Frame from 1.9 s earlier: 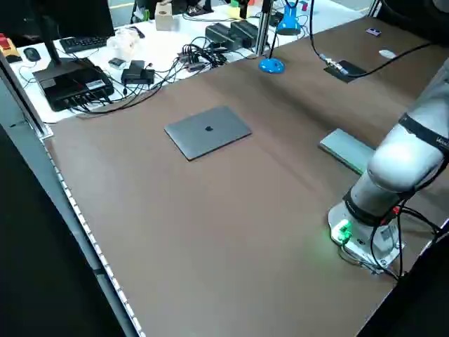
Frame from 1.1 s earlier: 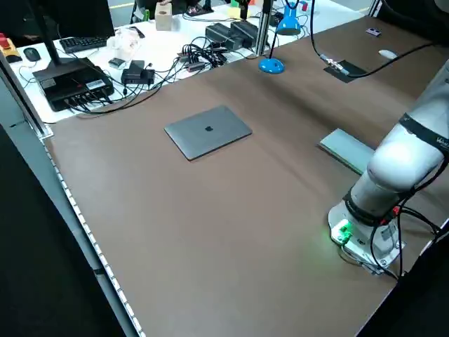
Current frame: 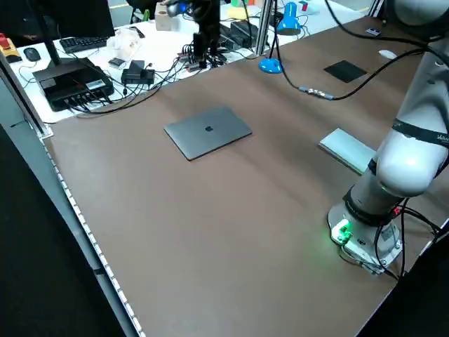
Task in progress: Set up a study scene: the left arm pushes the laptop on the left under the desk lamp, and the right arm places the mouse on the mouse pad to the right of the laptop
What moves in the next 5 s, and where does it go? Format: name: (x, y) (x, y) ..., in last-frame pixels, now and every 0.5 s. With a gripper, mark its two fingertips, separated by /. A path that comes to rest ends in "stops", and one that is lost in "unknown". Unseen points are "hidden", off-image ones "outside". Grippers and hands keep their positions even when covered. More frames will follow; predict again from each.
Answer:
closed gray laptop: (208, 131) (208, 131) (208, 131) (208, 131) (208, 131) (209, 131) (212, 129) (215, 127) (229, 119) (245, 111) (264, 103)
white computer mouse: (387, 54) hidden hidden hidden hidden hidden hidden hidden hidden hidden (348, 69)
left gripper: (202, 67)/(213, 57) (186, 99)/(188, 87) (172, 129)/(166, 115) (171, 144)/(162, 130) (174, 150)/(165, 136) (179, 153)/(168, 139) (185, 153)/(173, 138) (191, 152)/(179, 138) (207, 143)/(194, 129) (223, 132)/(210, 120) (244, 123)/(232, 111)
right gripper: outside outside outside (393, 46)/(406, 41) (386, 52)/(399, 47) (381, 56)/(394, 51) (380, 54)/(392, 49) (380, 51)/(390, 47) (368, 54)/(378, 50) (355, 57)/(366, 53) (345, 68)/(356, 64)

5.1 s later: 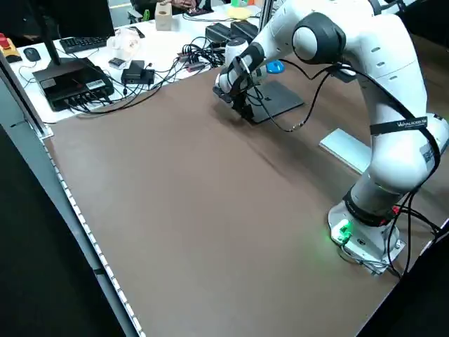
closed gray laptop: (269, 100) (281, 97) (293, 93) (300, 91) (307, 90) (311, 89) stops
left gripper: (250, 120)/(237, 109) (265, 115)/(252, 104) (279, 110)/(266, 100) (286, 108)/(272, 98) (293, 106)/(279, 95) (293, 101)/(279, 91) (280, 92)/(266, 82) (266, 78)/(257, 69) (249, 61)/(253, 53) (233, 43)/(248, 36) outside
right gripper: (342, 71)/(354, 67) (340, 70)/(355, 65) (338, 69)/(356, 62) (341, 60)/(360, 54) (344, 51)/(363, 46) (347, 46)/(365, 40) outside outside outside outside outside

